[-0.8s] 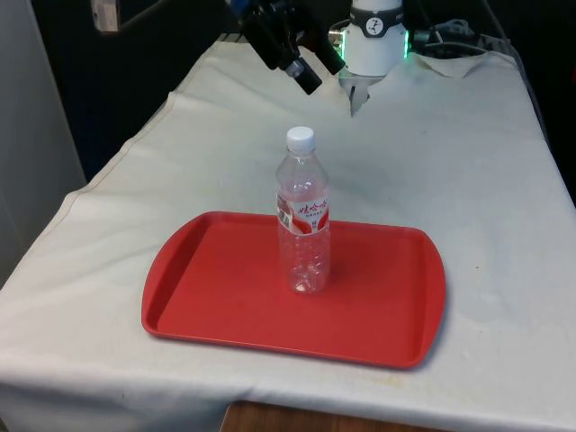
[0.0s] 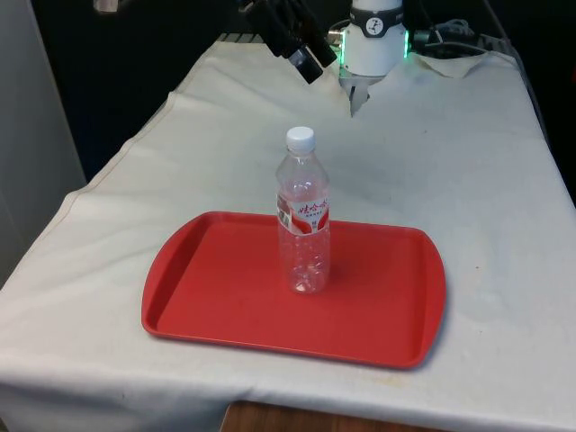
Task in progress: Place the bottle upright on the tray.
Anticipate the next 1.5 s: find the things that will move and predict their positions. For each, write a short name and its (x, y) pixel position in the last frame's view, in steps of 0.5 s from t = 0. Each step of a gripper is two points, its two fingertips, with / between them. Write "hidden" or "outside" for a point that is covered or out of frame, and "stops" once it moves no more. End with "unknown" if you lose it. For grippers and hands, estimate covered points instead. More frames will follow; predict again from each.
black robot gripper: (315, 77)/(329, 60) (313, 83)/(322, 63) (310, 87)/(315, 64) (307, 88)/(307, 66)

